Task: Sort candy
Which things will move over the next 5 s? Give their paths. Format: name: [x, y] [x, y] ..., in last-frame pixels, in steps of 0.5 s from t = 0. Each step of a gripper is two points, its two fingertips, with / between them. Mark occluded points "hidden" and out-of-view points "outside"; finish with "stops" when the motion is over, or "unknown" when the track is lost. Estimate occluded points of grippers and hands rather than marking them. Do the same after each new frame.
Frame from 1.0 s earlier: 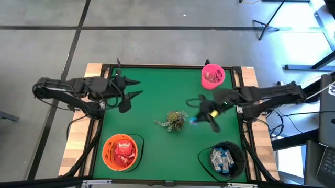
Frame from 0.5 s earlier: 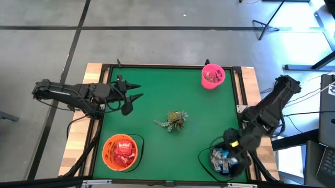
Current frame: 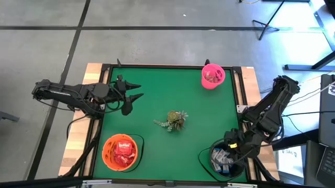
robot's left gripper: [141, 86]/[143, 94] [142, 93]/[141, 97] [128, 92]/[128, 92] [132, 97]/[132, 97] [132, 101]/[132, 101] [128, 99]/[128, 99] [125, 100]/[125, 100] [124, 96]/[124, 96] stops
robot's right gripper: [227, 157]/[227, 152] [206, 109]/[206, 107] [216, 93]/[216, 93] [211, 97]/[211, 97] [209, 98]/[209, 98] [217, 96]/[217, 96] [222, 96]/[222, 95] [218, 97]/[218, 97] stops

